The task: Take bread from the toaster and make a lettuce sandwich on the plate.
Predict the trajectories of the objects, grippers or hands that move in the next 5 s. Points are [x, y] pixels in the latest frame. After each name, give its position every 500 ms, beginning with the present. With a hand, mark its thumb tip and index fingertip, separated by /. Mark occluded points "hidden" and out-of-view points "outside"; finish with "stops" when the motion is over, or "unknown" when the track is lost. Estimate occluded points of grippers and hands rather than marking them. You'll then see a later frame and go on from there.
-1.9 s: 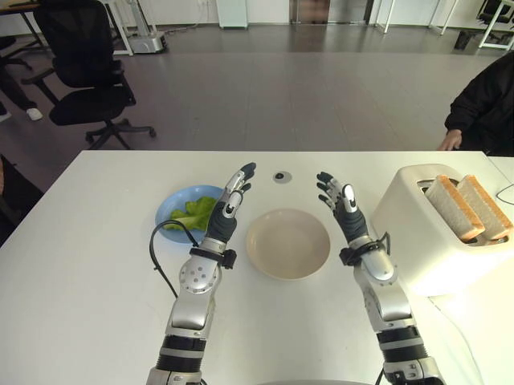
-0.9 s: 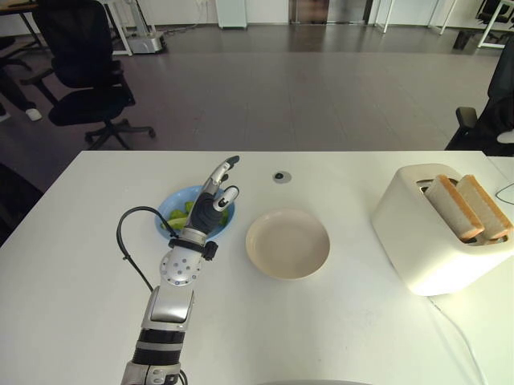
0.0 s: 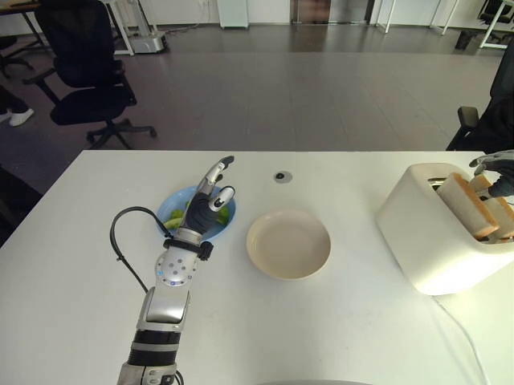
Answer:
slice of white bread: [492, 210] [508, 144] [404, 93] [292, 218] [285, 241] [284, 245] stops
green lettuce leaf: [198, 214] [198, 214] [198, 214] [198, 214] [198, 214] [198, 214] [199, 214] [201, 211] [227, 201] [280, 211] [299, 241]
left robot hand: [232, 188]/[233, 158] [229, 188]/[229, 158] [230, 189]/[230, 158] [230, 185]/[228, 153] [231, 185]/[221, 151] [199, 196]/[185, 160] [201, 219]/[193, 185] [198, 219]/[198, 196] [219, 205]/[226, 184] [274, 210]/[284, 186] [295, 240]/[305, 222]
right robot hand: [479, 195]/[471, 164] [507, 132]/[512, 104] [412, 79]/[417, 46] [303, 195]/[293, 176] [300, 202]/[291, 192] [303, 165]/[287, 154] [302, 158]/[283, 146] stops

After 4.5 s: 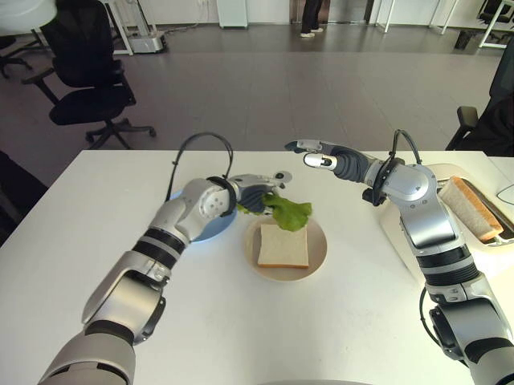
slice of white bread: [284, 245] [284, 245] [275, 245] stops
slice of white bread: [469, 211] [469, 211] [469, 211] [469, 211] [469, 211] [469, 211] [469, 211] [469, 211] [469, 211] [469, 191] [434, 118]
green lettuce leaf: [280, 211] [299, 241] [288, 239] [295, 210] [282, 218] [283, 223] [269, 238] stops
left robot hand: [274, 210]/[284, 186] [295, 240]/[305, 222] [285, 238]/[296, 220] [287, 213]/[292, 189] [280, 221]/[284, 197] [291, 224]/[287, 200] [283, 201]/[284, 179] [254, 179]/[255, 156] [243, 188]/[242, 165] [238, 191]/[236, 169] [236, 191]/[234, 169]
right robot hand: [304, 160]/[284, 147] [304, 159]/[284, 146] [304, 160]/[284, 147] [303, 162]/[284, 150] [303, 165]/[284, 151] [303, 166]/[284, 152] [322, 156]/[307, 140] [416, 102]/[427, 68] [441, 177]/[452, 144] [462, 192]/[457, 155] [434, 104]/[428, 61]

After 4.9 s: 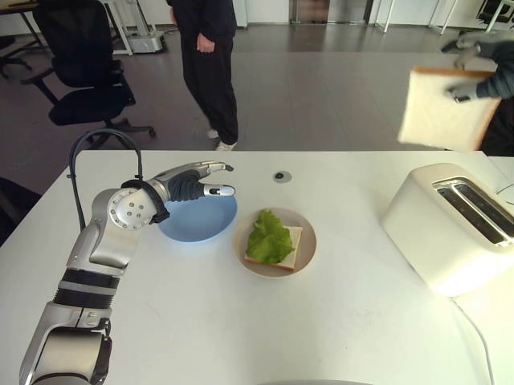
slice of white bread: [274, 247] [274, 247] [274, 247] [274, 246] [277, 243] [280, 241] [284, 241] [307, 257] [307, 257] [307, 228] [307, 207]
slice of white bread: [449, 108] [376, 156] [304, 204] [274, 232] [278, 236] [283, 236] [287, 237] [316, 253] [316, 253] [313, 224] [312, 203]
green lettuce leaf: [269, 238] [269, 239] [269, 239] [268, 239] [269, 236] [273, 233] [276, 233] [299, 251] [299, 251] [299, 222] [300, 203]
beige plate: [275, 242] [275, 242] [275, 242] [276, 242] [278, 239] [281, 237] [284, 237] [308, 256] [307, 256] [306, 227] [306, 207]
left robot hand: [235, 191]/[234, 169] [237, 192]/[236, 170] [239, 192]/[238, 171] [243, 194]/[241, 173] [262, 232]/[265, 209] [277, 264]/[282, 237] [284, 277]/[285, 244] [297, 204]/[314, 184] [271, 342]/[279, 340] [283, 284]/[290, 280] [290, 248]/[296, 245]
right robot hand: [449, 95]/[443, 49] [377, 141]/[371, 109] [304, 187]/[300, 170] [275, 215]/[271, 204] [276, 173]/[270, 169] [282, 127]/[271, 130] [289, 105]/[275, 111] [308, 157]/[290, 164] [361, 357]/[353, 353] [339, 293]/[332, 289] [325, 254]/[319, 249]

